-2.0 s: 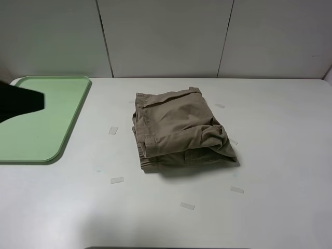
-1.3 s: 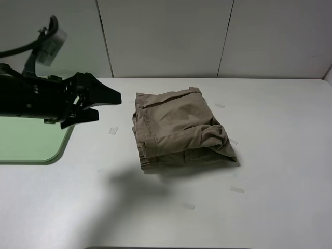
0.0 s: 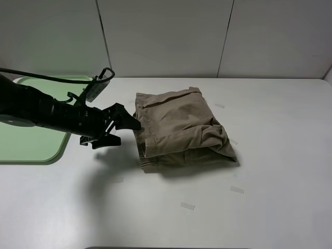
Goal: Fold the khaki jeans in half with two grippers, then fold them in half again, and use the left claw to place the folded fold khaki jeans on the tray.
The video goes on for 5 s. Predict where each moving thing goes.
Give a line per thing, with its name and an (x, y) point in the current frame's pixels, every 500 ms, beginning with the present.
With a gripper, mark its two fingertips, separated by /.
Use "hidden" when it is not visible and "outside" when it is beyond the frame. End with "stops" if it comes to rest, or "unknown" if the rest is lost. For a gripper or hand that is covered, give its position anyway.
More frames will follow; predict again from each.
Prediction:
folded khaki jeans: (181, 131) (181, 131) (185, 130) (186, 129) (184, 129) (142, 123) (92, 115) (61, 110) (44, 107) (31, 105) (26, 105)
left gripper: (141, 126)/(121, 141) (151, 125)/(133, 139) (159, 127)/(145, 138) (159, 128)/(149, 136) (153, 129)/(147, 134) (111, 120)/(106, 126) (61, 111)/(58, 116) (31, 106)/(28, 111) (13, 104)/(11, 109) (1, 102)/(0, 107) outside

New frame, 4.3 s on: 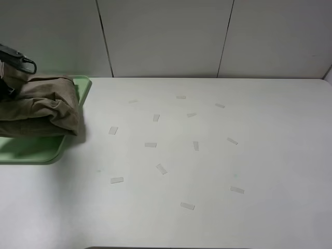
folded khaki jeans: (32, 105) (28, 105) (23, 104) (19, 104) (19, 105) (20, 105) (24, 99) (24, 100) stops

